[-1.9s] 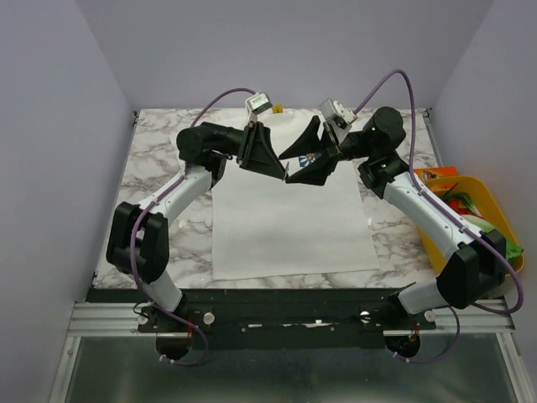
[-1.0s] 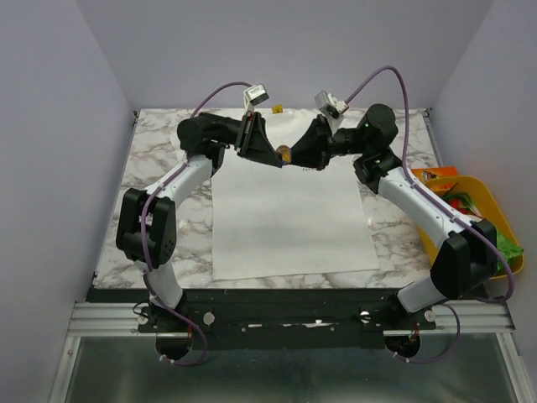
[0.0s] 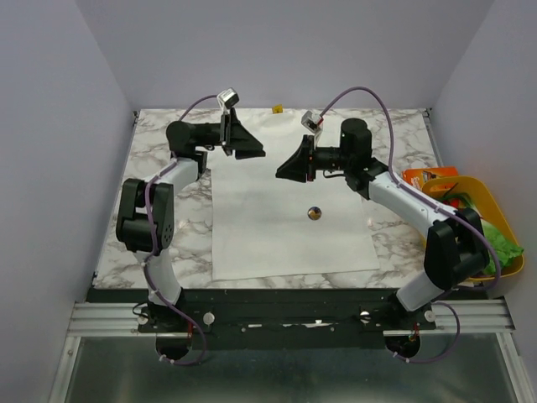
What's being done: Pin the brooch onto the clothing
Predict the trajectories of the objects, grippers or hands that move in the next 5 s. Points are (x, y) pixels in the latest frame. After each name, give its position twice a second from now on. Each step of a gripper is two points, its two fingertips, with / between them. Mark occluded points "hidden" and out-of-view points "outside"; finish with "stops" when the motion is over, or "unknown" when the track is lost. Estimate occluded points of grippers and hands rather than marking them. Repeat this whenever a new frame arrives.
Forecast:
round brooch: (314, 213) (314, 213) (314, 213) (314, 213) (310, 212) (312, 193) hidden hidden hidden (270, 162) (271, 164)
robot's left gripper: (265, 150)/(263, 144) (247, 96)/(269, 98) (254, 169)/(280, 175) (257, 179)/(282, 187) (255, 177)/(280, 185) (295, 185)/(316, 201) (305, 190)/(322, 206) (311, 194)/(311, 194) (288, 187)/(288, 187) (271, 167)/(271, 167) (264, 166)/(264, 166)
robot's right gripper: (275, 175)/(276, 171) (277, 177)/(288, 165) (302, 193)/(320, 190) (311, 209)/(319, 209) (314, 205)/(314, 205) (311, 188)/(311, 188) (312, 187)/(312, 187) (312, 186)/(312, 186) (307, 180)/(321, 181) (303, 176)/(312, 166) (302, 178)/(312, 168)

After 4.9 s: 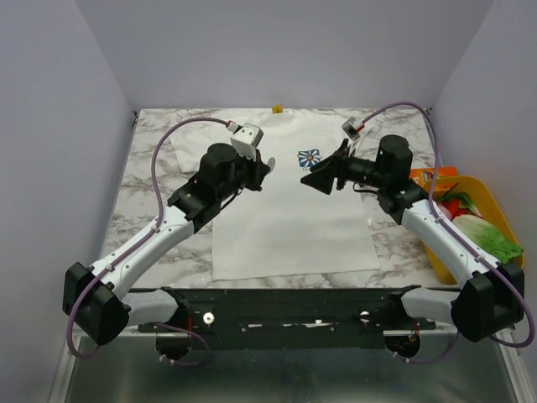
robot's left gripper: (269, 167)/(269, 167) (250, 162)/(250, 162) (251, 165)/(251, 165) (251, 166)/(251, 166) (250, 167)/(250, 167) (248, 169)/(248, 169) (245, 171)/(245, 171) (252, 162)/(252, 162) (254, 147)/(254, 147) (247, 139)/(247, 139) (242, 139)/(242, 139)
robot's right gripper: (302, 178)/(310, 168) (314, 141)/(326, 133) (317, 141)/(329, 138) (315, 144)/(327, 142) (315, 142)/(325, 140) (315, 143)/(325, 140) (326, 150)/(345, 147) (321, 163)/(344, 161) (316, 173)/(337, 173) stops

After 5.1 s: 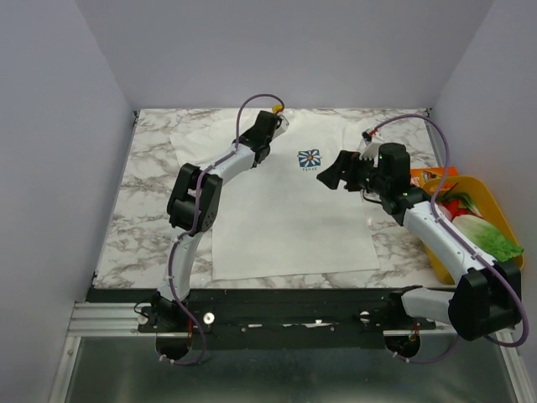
round brooch: hidden hidden hidden (238, 149) (249, 148) (239, 144) (233, 143) (244, 146) (240, 142) (238, 135) (237, 147)
robot's left gripper: (242, 139)/(242, 139) (241, 141)/(241, 141) (237, 148)/(237, 148) (239, 150)/(239, 150) (249, 149)/(249, 149) (244, 146)/(244, 146) (233, 145)/(233, 145) (246, 149)/(246, 149) (240, 145)/(240, 145) (239, 137)/(239, 137) (238, 149)/(238, 149)
robot's right gripper: (319, 175)/(339, 175) (320, 176)/(340, 177) (320, 178)/(340, 179) (320, 180)/(340, 181) (319, 181)/(338, 182) (318, 182)/(337, 183) (317, 183)/(336, 184) stops

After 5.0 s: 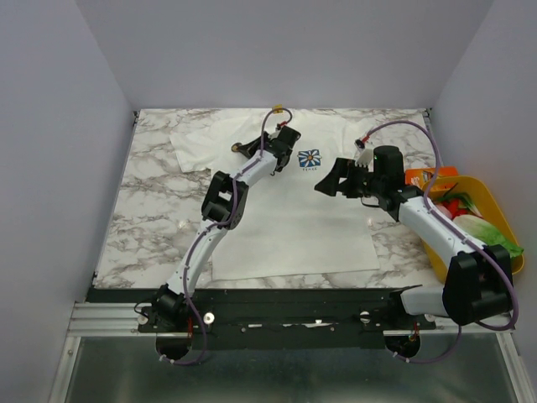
round brooch: (237, 147) (257, 150) hidden hidden (262, 133) (262, 131) (264, 131) (268, 133) (272, 135) (277, 138) (279, 138)
white T-shirt with flower print: (284, 191) (288, 192) (289, 192) (292, 194) (294, 195) (295, 196) (296, 197) (297, 198) (298, 199) stops
robot's left gripper: (238, 149)/(238, 149) (257, 153)/(257, 153) (256, 141)/(256, 141) (261, 142)/(261, 142) (260, 137)/(260, 137) (262, 133)/(262, 133) (262, 134)/(262, 134) (265, 134)/(265, 134) (267, 135)/(267, 135) (271, 140)/(271, 140) (275, 140)/(275, 140)
robot's right gripper: (317, 186)/(335, 187) (317, 188)/(336, 189) (318, 187)/(336, 188) (313, 186)/(331, 187) (296, 152)/(310, 154) (282, 135)/(295, 140) (276, 137)/(287, 140) (278, 154)/(291, 148) (289, 144)/(297, 129) (288, 145)/(291, 129) (284, 147)/(284, 132)

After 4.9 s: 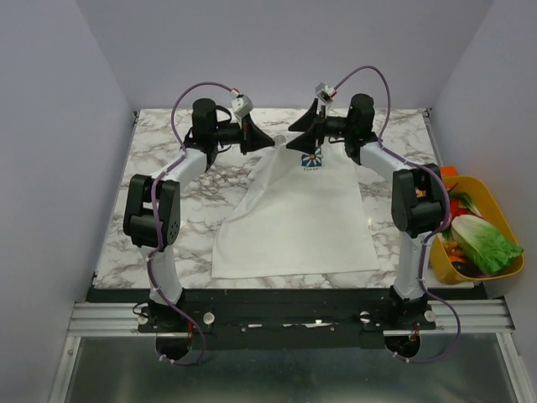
round brooch: (279, 139) (279, 133) (281, 136) (281, 135) (281, 135) (280, 134) (281, 131) (284, 118) (283, 125) (281, 132) (280, 135)
robot's left gripper: (274, 141)/(274, 141) (274, 132)/(274, 132) (277, 135)/(277, 135) (277, 134)/(277, 134) (277, 135)/(277, 135) (277, 134)/(277, 134) (277, 130)/(277, 130) (279, 116)/(279, 116) (278, 125)/(278, 125) (276, 130)/(276, 130) (275, 135)/(275, 135)
robot's right gripper: (286, 146)/(287, 130) (279, 148)/(279, 136) (279, 149)/(279, 138) (279, 147)/(278, 138) (280, 142)/(279, 135) (279, 139)/(279, 138) (280, 139)/(279, 135) (280, 140)/(279, 130) (280, 142)/(280, 134) stops

